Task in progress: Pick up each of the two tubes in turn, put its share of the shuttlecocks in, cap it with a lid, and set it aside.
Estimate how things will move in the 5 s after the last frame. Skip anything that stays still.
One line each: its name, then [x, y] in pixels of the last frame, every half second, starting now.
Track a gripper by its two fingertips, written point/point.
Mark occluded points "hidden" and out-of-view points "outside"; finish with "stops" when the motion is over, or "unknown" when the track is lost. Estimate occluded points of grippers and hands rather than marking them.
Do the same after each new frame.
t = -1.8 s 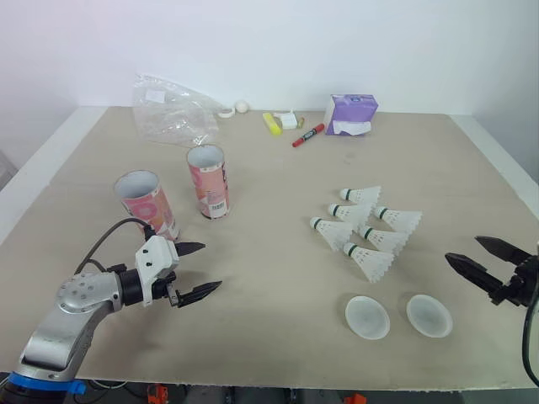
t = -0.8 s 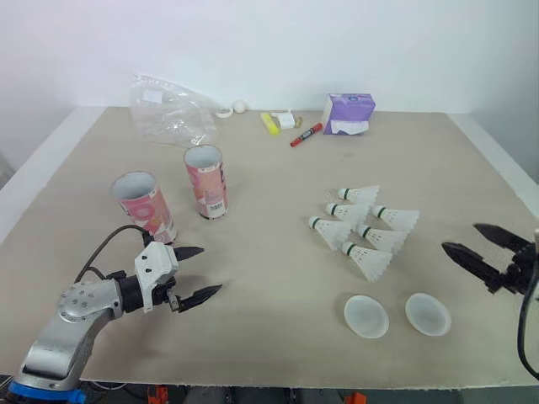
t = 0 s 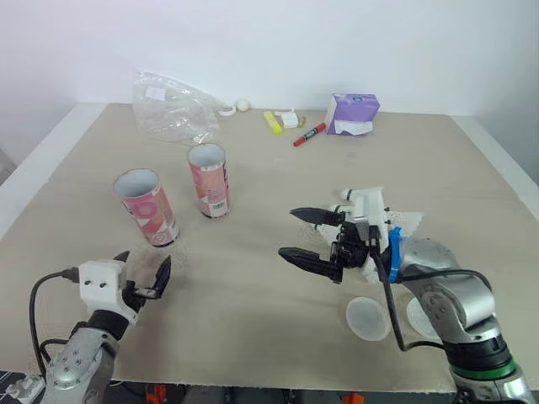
pink shuttlecock tube: [147, 207] [144, 208] [144, 206] [145, 203] [143, 201] [143, 200] [175, 214] [216, 232] [236, 239] [252, 244] [267, 248]
left gripper: [130, 251]/[170, 255] [134, 238]/[172, 241] [138, 230]/[177, 232] [142, 221]/[182, 222] [142, 218]/[181, 218] [142, 216]/[179, 217] [174, 227]/[199, 239] [214, 241]/[224, 267] [232, 246]/[236, 274] [245, 248]/[244, 277] [257, 250]/[253, 279]
right gripper: [290, 212]/[278, 251] [286, 215]/[275, 253] [287, 214]/[276, 252] [289, 213]/[276, 251] [290, 213]/[277, 249] [290, 213]/[276, 250] [295, 220]/[283, 260] [303, 229]/[292, 273] [326, 238]/[309, 276] [355, 248]/[329, 276] [383, 258]/[348, 276]

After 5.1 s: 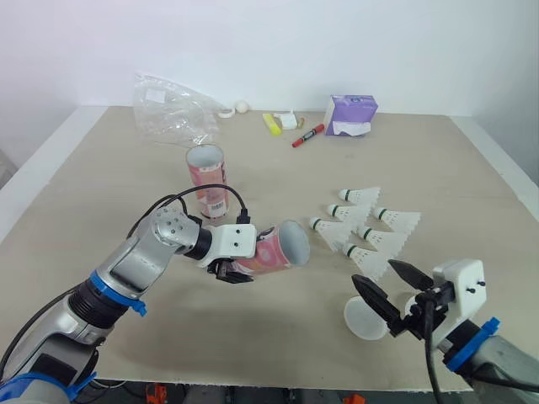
white shuttlecock: [369, 261] [370, 261] [370, 261] [372, 261] [381, 259] [359, 216] hidden hidden hidden hidden hidden
right gripper: [388, 260]/[352, 276] [378, 267]/[342, 273] [376, 265]/[345, 266] [366, 260]/[358, 259] [374, 261]/[366, 260] [360, 231]/[354, 234] [332, 225]/[322, 255] [336, 225]/[316, 257] [359, 231]/[329, 241] [343, 233]/[319, 239] [332, 230]/[320, 231]

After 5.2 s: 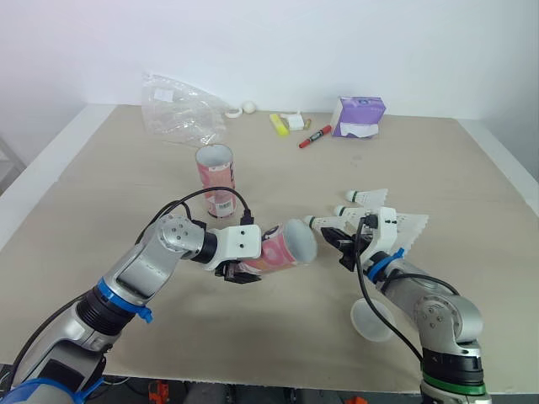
white shuttlecock: [328, 227] [335, 226] [340, 225] hidden hidden hidden hidden hidden hidden hidden hidden
white shuttlecock: [391, 242] [391, 242] [392, 242] [396, 244] [396, 244] [396, 244] [402, 241] [400, 231] [343, 226] [312, 239] [300, 243]
white shuttlecock: [406, 223] [406, 223] [407, 224] [411, 225] [411, 225] [411, 225] [413, 220] [416, 204] [418, 203] [419, 203] hidden
right gripper: [328, 228]/[321, 228] [337, 234]/[330, 238] [349, 230]/[337, 245] [366, 210]/[342, 247] [433, 243]/[399, 252] [408, 242]/[380, 246] [393, 239]/[388, 239] [391, 236]/[386, 239] [339, 233]/[332, 242] [330, 226]/[319, 258] [330, 215]/[321, 261]

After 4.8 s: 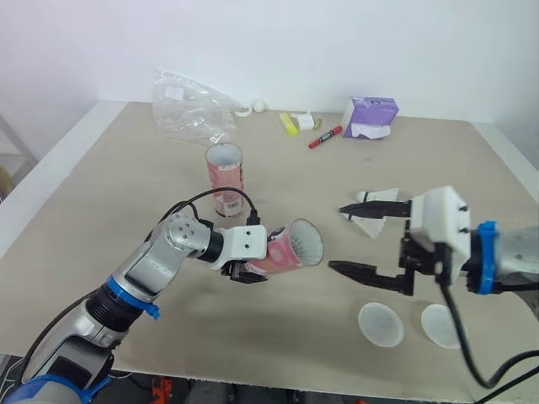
pink shuttlecock tube: [286, 247] [287, 247] [288, 247] [286, 247] [286, 247] [294, 246] [305, 244] stops
white shuttlecock: [300, 243] [301, 244] [301, 244] hidden [299, 244] [302, 240] [307, 234] [307, 240] [308, 244] [308, 242] [307, 239]
white shuttlecock: hidden hidden hidden [420, 204] hidden hidden [433, 205] [432, 205] [432, 205] [432, 205] hidden
translucent white lid: [381, 325] [382, 325] [383, 326] [380, 324] [382, 325] [386, 328] [388, 331] [388, 329] [387, 328] [372, 306] [339, 248]
left gripper: [273, 250]/[269, 279] [274, 250]/[270, 279] [275, 250]/[271, 279] [273, 249]/[269, 278] [275, 249]/[270, 278] [288, 250]/[288, 280] [308, 252]/[314, 284] stops
right gripper: [339, 210]/[328, 264] [318, 222]/[311, 256] [296, 233]/[294, 247] [280, 238]/[280, 243] [288, 233]/[288, 238] [330, 251]/[330, 255] [386, 287]/[385, 291] [388, 286]/[384, 314] [385, 294]/[381, 321] [364, 281]/[363, 288] [328, 220]/[327, 227]

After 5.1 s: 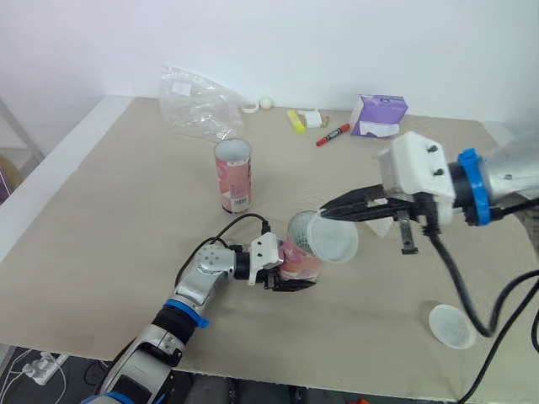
translucent white lid: [333, 237] [313, 228] [314, 230] [315, 229] [316, 228] [315, 227] [315, 231] [318, 230] [316, 229] [312, 228] [307, 227]
left gripper: [310, 252]/[317, 283] [310, 251]/[318, 282] [310, 251]/[318, 282] [310, 251]/[318, 282] [311, 251]/[318, 282] [311, 250]/[318, 281] [310, 251]/[317, 282] [311, 251]/[317, 282] [302, 247]/[306, 283] [291, 242]/[291, 284] [265, 241]/[270, 282]
right gripper: [321, 208]/[320, 215] [302, 205]/[302, 211] [304, 207]/[303, 214] [301, 194]/[304, 225] [315, 162]/[313, 199] [301, 218]/[300, 223] [301, 222]/[301, 227] [368, 201]/[368, 206] [356, 221]/[349, 240] [324, 251]/[309, 287] [305, 247]/[286, 283]

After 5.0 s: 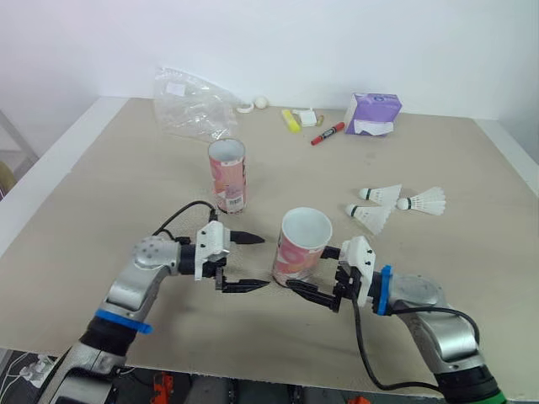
pink shuttlecock tube: [301, 247] [287, 242] [282, 241] [279, 240] [281, 241] [389, 219] [506, 249] [528, 256] [526, 255] [522, 253] [524, 258]
white shuttlecock: [424, 202] [421, 201] [418, 199] [414, 198] [414, 198] [411, 197] [407, 195] [406, 194] [406, 194] [403, 193] [407, 195]
translucent white lid: [307, 227] [291, 223] [285, 222] [281, 221] [283, 222] [407, 195] hidden hidden hidden hidden hidden
left gripper: [265, 241]/[270, 282] [258, 243]/[265, 284] [256, 244]/[263, 285] [255, 244]/[262, 285] [252, 245]/[259, 286] [264, 245]/[271, 286] [274, 248]/[279, 290] [278, 248]/[283, 291] [281, 246]/[287, 290] [282, 238]/[290, 281] [267, 220]/[282, 258]
right gripper: [305, 247]/[286, 283] [290, 243]/[271, 277] [282, 241]/[263, 273] [276, 240]/[257, 270] [279, 241]/[259, 268] [377, 223]/[351, 240] [503, 240]/[478, 250] [529, 247]/[496, 255] [526, 251]/[485, 260] [512, 270]/[470, 282] [421, 253]/[390, 278]

